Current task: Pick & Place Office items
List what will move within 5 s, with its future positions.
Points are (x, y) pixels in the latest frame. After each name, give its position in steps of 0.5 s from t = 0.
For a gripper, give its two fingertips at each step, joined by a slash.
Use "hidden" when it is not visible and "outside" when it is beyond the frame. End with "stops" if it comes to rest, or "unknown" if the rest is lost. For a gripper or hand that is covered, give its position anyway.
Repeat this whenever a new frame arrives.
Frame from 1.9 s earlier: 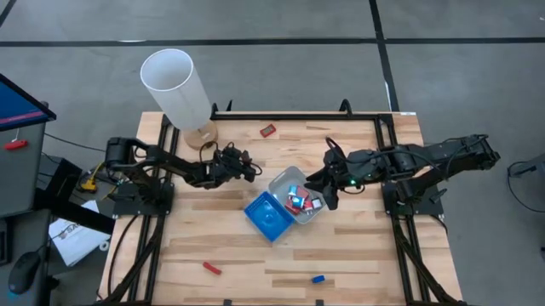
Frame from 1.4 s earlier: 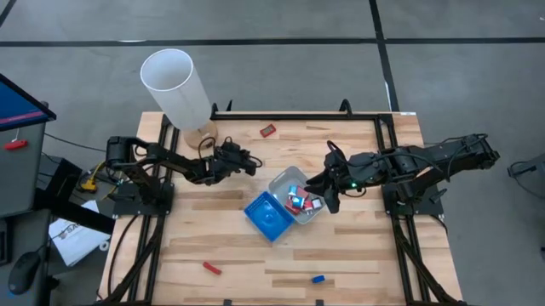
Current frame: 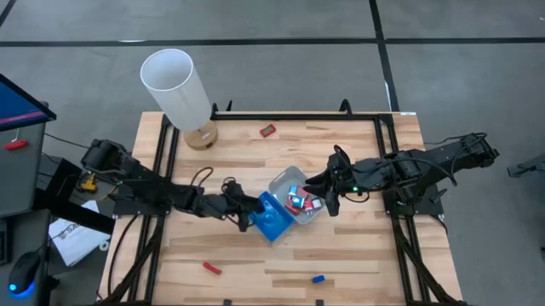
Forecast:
red rectangular eraser: (212, 268) (212, 268) (212, 268) (212, 268) (212, 268) (212, 268) (212, 268) (212, 268) (212, 268) (215, 265) (226, 252)
robot's left gripper: (262, 200)/(263, 203) (269, 198)/(270, 201) (265, 190)/(267, 192) (265, 190)/(268, 193) (265, 190)/(268, 193) (266, 189)/(269, 193) (246, 225)/(245, 231) (208, 255)/(201, 267) (212, 257)/(207, 269) (210, 261)/(208, 265) (221, 249)/(220, 252)

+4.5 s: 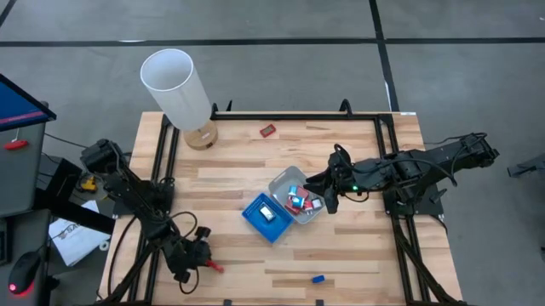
red rectangular eraser: (215, 266) (225, 254) (239, 233) (253, 198) (259, 205) (265, 212) (269, 217) (271, 220) (273, 224) stops
robot's left gripper: (210, 261)/(208, 266) (220, 250)/(219, 253) (234, 232)/(233, 235) (249, 193)/(249, 197) (263, 187)/(265, 189) (258, 209)/(260, 212) (265, 221)/(267, 223) (267, 222)/(270, 226) (271, 217)/(273, 223) (268, 205)/(269, 213) (246, 245)/(244, 255)
robot's right gripper: (304, 186)/(306, 181) (303, 185)/(305, 180) (303, 185)/(305, 180) (303, 185)/(305, 180) (303, 183)/(306, 177) (303, 182)/(305, 177) (303, 183)/(305, 177) (303, 183)/(305, 178) (304, 187)/(306, 182) (323, 242)/(321, 235) outside/(322, 292)

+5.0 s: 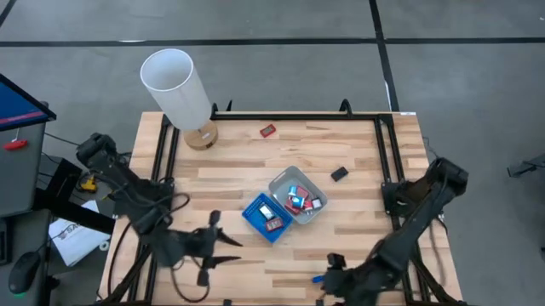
robot's left gripper: (244, 245)/(243, 256) (235, 239)/(235, 253) (234, 241)/(233, 254) (233, 241)/(233, 254) (233, 241)/(233, 254) (233, 241)/(232, 254) (209, 249)/(209, 258) (213, 253)/(214, 260) (221, 247)/(222, 254) (222, 245)/(223, 251) (222, 243)/(224, 249)
robot's right gripper: outside/(321, 290) (324, 292)/(320, 274) (319, 294)/(316, 277) (315, 289)/(312, 273) (314, 288)/(313, 280) (301, 281)/(300, 277) (263, 241)/(263, 237) (263, 219)/(262, 215) (265, 217)/(264, 213) (265, 216)/(264, 212) (266, 214)/(266, 206)

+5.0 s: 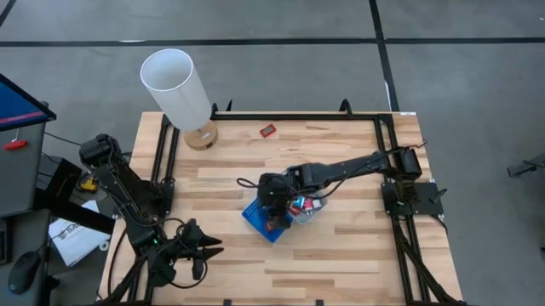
robot's left gripper: (222, 243)/(224, 249) (222, 242)/(224, 248) (223, 237)/(225, 243) (227, 231)/(230, 237) (229, 229)/(231, 235) stops
robot's right gripper: (266, 214)/(266, 206) (299, 193)/(298, 182) (343, 182)/(338, 169) (346, 178)/(338, 167) (340, 175)/(333, 165) (338, 180)/(332, 169) (339, 181)/(332, 169) (336, 181)/(330, 168) (337, 180)/(332, 167) (337, 182)/(332, 170) (335, 179)/(332, 173)

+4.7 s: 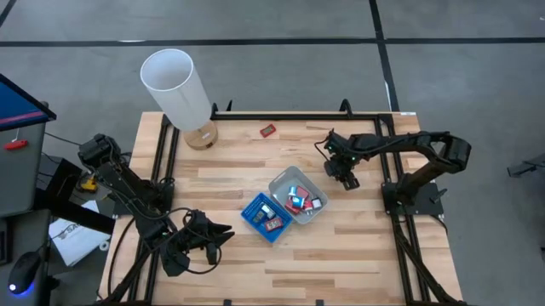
black rectangular eraser: (339, 173) (336, 173) (324, 176) hidden hidden hidden (259, 218) stops
robot's left gripper: (232, 228)/(235, 233) (232, 227)/(234, 233) (232, 230)/(234, 236) (230, 232)/(233, 238) (226, 240)/(228, 247) (225, 242)/(226, 249) (225, 241)/(226, 248) (225, 238)/(227, 244) (229, 226)/(232, 232) (237, 208)/(241, 213) (238, 214)/(242, 219)
robot's right gripper: (336, 179)/(333, 171) (328, 176)/(325, 169) (308, 179)/(305, 171) (282, 211)/(281, 202) (260, 225)/(260, 216) (256, 217)/(257, 208) (254, 215)/(255, 205) (256, 182)/(259, 172) (283, 138)/(280, 124) (279, 128)/(278, 115) (267, 133)/(265, 121)

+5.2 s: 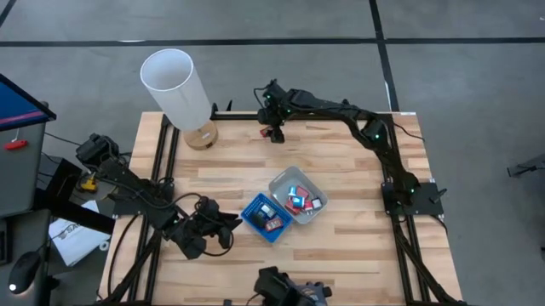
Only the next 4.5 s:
robot's left gripper: (239, 216)/(242, 220) (239, 218)/(242, 223) (240, 219)/(243, 223) (240, 208)/(243, 214) (227, 240)/(228, 245) (227, 242)/(227, 245) (217, 263)/(218, 266) (305, 256)/(305, 260) (344, 241)/(345, 244) (334, 153)/(336, 155)
robot's right gripper: (264, 136)/(263, 124) (267, 133)/(266, 123) (269, 130)/(270, 120) (273, 125)/(274, 119) (300, 164)/(298, 154) (320, 163)/(321, 151) (323, 170)/(323, 157) (361, 179)/(356, 164) (381, 171)/(374, 157) (398, 183)/(387, 168)

